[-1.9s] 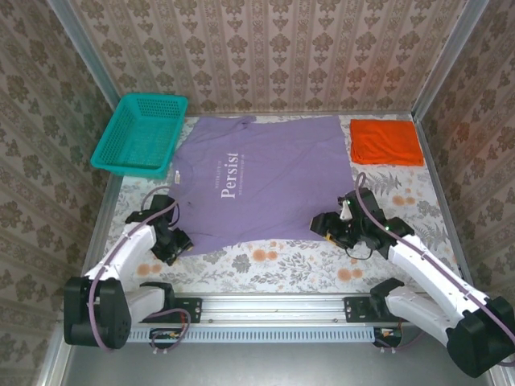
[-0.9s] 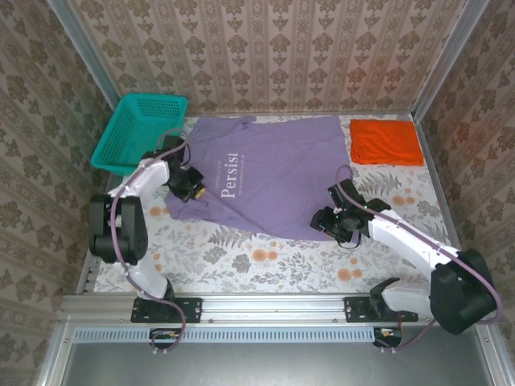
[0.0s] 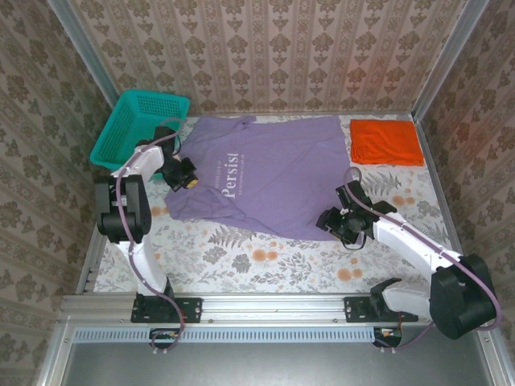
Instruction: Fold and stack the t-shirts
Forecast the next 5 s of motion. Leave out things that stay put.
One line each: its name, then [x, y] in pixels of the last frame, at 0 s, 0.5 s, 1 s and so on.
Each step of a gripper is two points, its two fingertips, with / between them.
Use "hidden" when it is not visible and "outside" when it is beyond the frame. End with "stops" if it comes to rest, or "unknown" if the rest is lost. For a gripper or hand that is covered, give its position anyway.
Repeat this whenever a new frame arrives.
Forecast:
purple t-shirt: [263, 176] [263, 176] [263, 176] [263, 176] [263, 176] [263, 176] [263, 176] [263, 177] [262, 180] [258, 187] [256, 194]
robot's left gripper: [194, 184]/[194, 184] [193, 183]/[195, 181] [206, 178]/[209, 177] [210, 216]/[219, 211] [211, 217]/[218, 214] [213, 213]/[218, 210] [215, 212]/[215, 212] [215, 208]/[215, 208] [215, 228]/[215, 228] [210, 275]/[212, 275] [184, 258]/[194, 253]
robot's right gripper: [320, 226]/[333, 234] [322, 224]/[335, 233] [321, 223]/[333, 232] [320, 225]/[333, 234] [322, 226]/[334, 235] [325, 227]/[337, 236] [355, 230]/[366, 241] [357, 237]/[364, 245] [360, 242]/[360, 242] stops

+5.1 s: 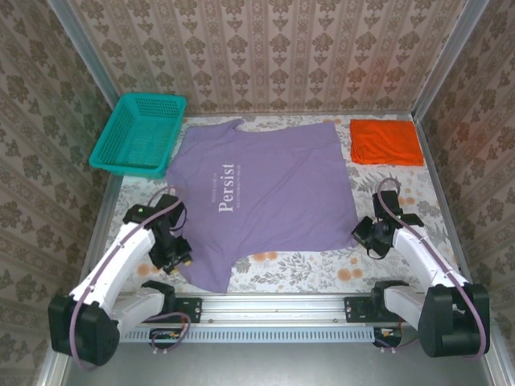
purple t-shirt: [255, 196] [255, 196] [255, 196] [255, 196] [256, 193] [257, 187] [258, 183] [259, 180] stops
robot's left gripper: [178, 269]/[185, 264] [179, 277]/[185, 273] [184, 272]/[184, 272] [179, 266]/[179, 266] [179, 275]/[179, 275] [190, 224]/[190, 224] [194, 197]/[194, 197] [193, 184]/[193, 184] [187, 175]/[191, 173] [196, 184]/[205, 180] [189, 222]/[197, 218]
robot's right gripper: [358, 240]/[359, 240] [358, 239]/[358, 240] [358, 238]/[358, 238] [358, 238]/[358, 239] [360, 240]/[361, 240] [359, 219]/[359, 219] [354, 197]/[354, 197] [359, 199]/[360, 199] [353, 188]/[359, 193] [345, 184]/[352, 191] [337, 210]/[344, 216]

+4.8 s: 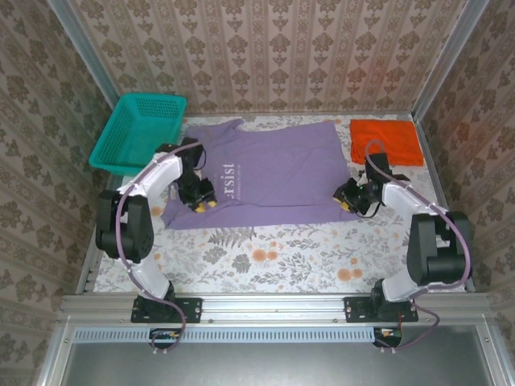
purple t-shirt: [261, 177] [263, 181] [267, 193] [268, 197] [269, 201] stops
robot's left gripper: [205, 209]/[212, 206] [183, 224]/[191, 221] [179, 239]/[187, 235] [167, 243]/[179, 236] [184, 212]/[192, 208] [186, 232]/[190, 229] [185, 233]/[188, 230] stops
robot's right gripper: [335, 198]/[340, 204] [340, 210]/[349, 218] [345, 227]/[355, 237] [347, 236]/[359, 248] [310, 223]/[322, 226] [216, 226]/[224, 223] [205, 231]/[214, 227] [206, 235]/[215, 231] [211, 235]/[214, 233] [213, 229]/[214, 229] [225, 204]/[225, 204]

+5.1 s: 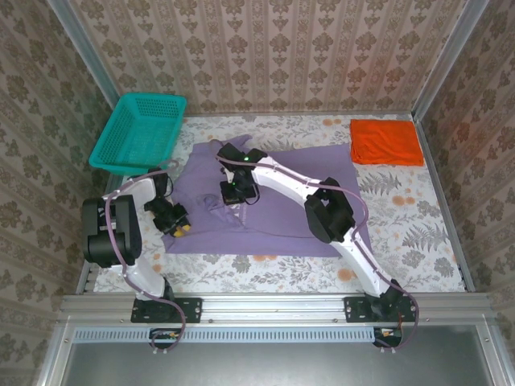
purple t-shirt: [269, 202] [268, 202] [267, 202] [267, 202] [264, 202] [258, 200] [257, 200] [257, 200] [257, 200] [272, 215] [273, 217]
robot's left gripper: [182, 234]/[186, 231] [182, 234]/[186, 231] [181, 234]/[185, 232] [178, 233]/[183, 230] [205, 189]/[211, 186] [201, 196]/[206, 193] [202, 177]/[218, 169] [197, 240]/[210, 234] [192, 255]/[205, 248] [193, 268]/[206, 261] [201, 222]/[217, 214]
robot's right gripper: [229, 204]/[230, 204] [238, 198]/[239, 198] [249, 197]/[251, 197] [262, 188]/[268, 190] [230, 203]/[234, 205] [240, 200]/[248, 204] [277, 186]/[289, 192] [313, 240]/[324, 246] [315, 247]/[324, 254] [328, 267]/[336, 276] [328, 249]/[338, 259]

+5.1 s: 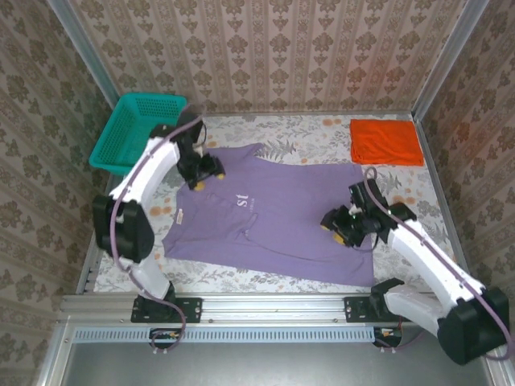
robot's left gripper: [205, 187]/[220, 179] [212, 171]/[229, 162] [201, 182]/[225, 170] [195, 184]/[221, 174] [184, 186]/[210, 176] [174, 183]/[201, 171] [166, 191]/[191, 175] [165, 199]/[189, 181] [164, 203]/[187, 183] [187, 188]/[211, 177] [208, 179]/[232, 176]
robot's right gripper: [323, 227]/[333, 237] [284, 143]/[296, 155] [265, 130]/[275, 142] [253, 142]/[261, 151] [250, 141]/[251, 142] [224, 152]/[224, 152] [215, 179]/[216, 179] [207, 202]/[208, 201] [205, 202]/[217, 195] [267, 139]/[285, 136] [315, 123]/[333, 126]

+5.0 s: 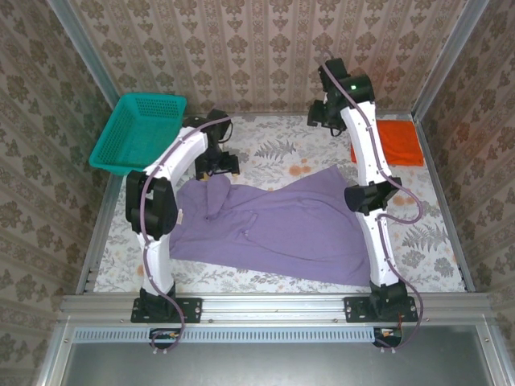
robot's left gripper: [208, 179]/[232, 176] [213, 170]/[236, 166] [215, 177]/[238, 171] [212, 178]/[234, 172] [215, 170]/[235, 166] [214, 177]/[234, 174] [213, 178]/[232, 174] [213, 174]/[232, 170] [216, 178]/[232, 178] [222, 179]/[222, 179] [204, 184]/[205, 184]
robot's right gripper: [314, 123]/[331, 126] [334, 106]/[358, 113] [377, 111]/[408, 126] [355, 170]/[372, 184] [339, 166]/[350, 172] [331, 155]/[340, 160] [331, 163]/[338, 166] [335, 165]/[336, 165] [334, 163]/[334, 163] [334, 162]/[335, 163] [333, 170]/[334, 170]

